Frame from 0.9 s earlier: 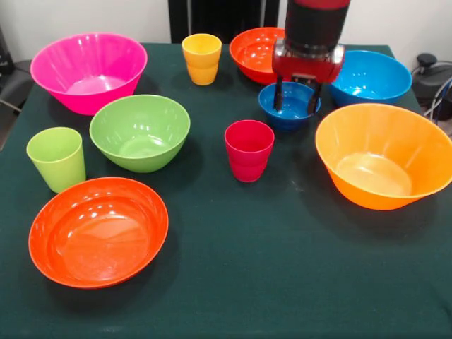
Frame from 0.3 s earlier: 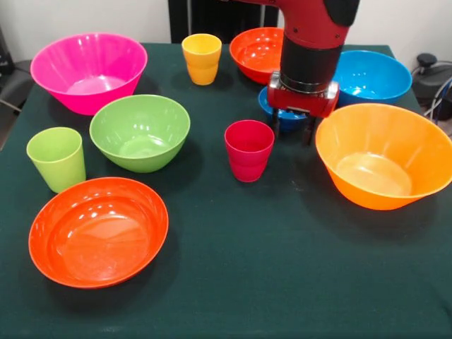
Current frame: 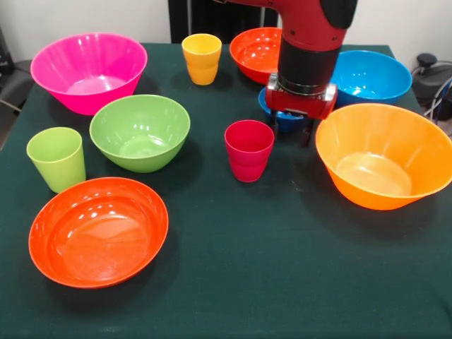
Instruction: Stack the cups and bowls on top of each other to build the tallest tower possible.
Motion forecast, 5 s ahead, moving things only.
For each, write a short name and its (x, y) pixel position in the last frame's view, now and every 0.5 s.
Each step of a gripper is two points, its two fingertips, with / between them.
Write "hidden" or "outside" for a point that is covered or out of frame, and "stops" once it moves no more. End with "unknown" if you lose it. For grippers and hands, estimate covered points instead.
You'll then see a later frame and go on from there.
gripper: (302, 147)/(278, 141) (293, 147)/(269, 142) (293, 144)/(270, 138) (295, 143)/(271, 137) (300, 134)/(275, 128) (304, 123)/(278, 117) (310, 132)/(282, 126) (315, 148)/(285, 142) (321, 145)/(290, 139) (340, 150)/(308, 145) (359, 171)/(330, 175)

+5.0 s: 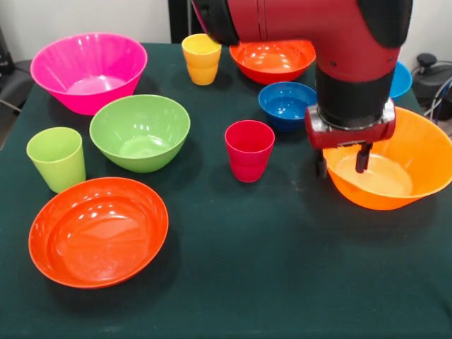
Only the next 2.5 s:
large light orange bowl: (384, 155) (395, 151) (398, 150) stops
gripper: (359, 171)/(330, 175) (376, 176)/(350, 185) (382, 175)/(358, 185) (385, 176)/(360, 186) (382, 179)/(356, 189) (375, 180)/(349, 190)

